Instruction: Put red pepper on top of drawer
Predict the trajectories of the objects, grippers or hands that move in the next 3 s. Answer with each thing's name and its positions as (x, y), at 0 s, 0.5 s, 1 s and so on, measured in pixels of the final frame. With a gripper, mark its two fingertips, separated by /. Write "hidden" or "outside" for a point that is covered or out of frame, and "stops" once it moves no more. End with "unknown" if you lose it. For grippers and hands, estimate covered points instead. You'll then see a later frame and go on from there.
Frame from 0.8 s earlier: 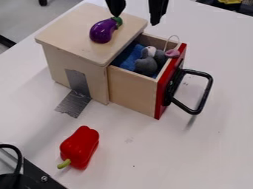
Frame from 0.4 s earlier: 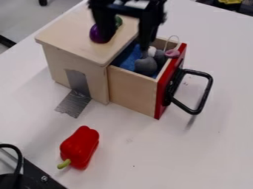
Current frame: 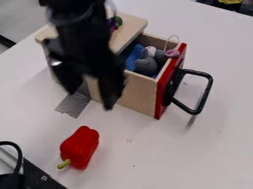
red bell pepper: (79, 148) (79, 148) (79, 148) (78, 140) (74, 96) (70, 52) (66, 8)
black robot gripper: (72, 94)/(108, 110) (58, 135)/(92, 152) (57, 144)/(89, 161) (57, 143)/(86, 158) (53, 99)/(83, 110) (50, 55)/(79, 63) (47, 11)/(76, 16)

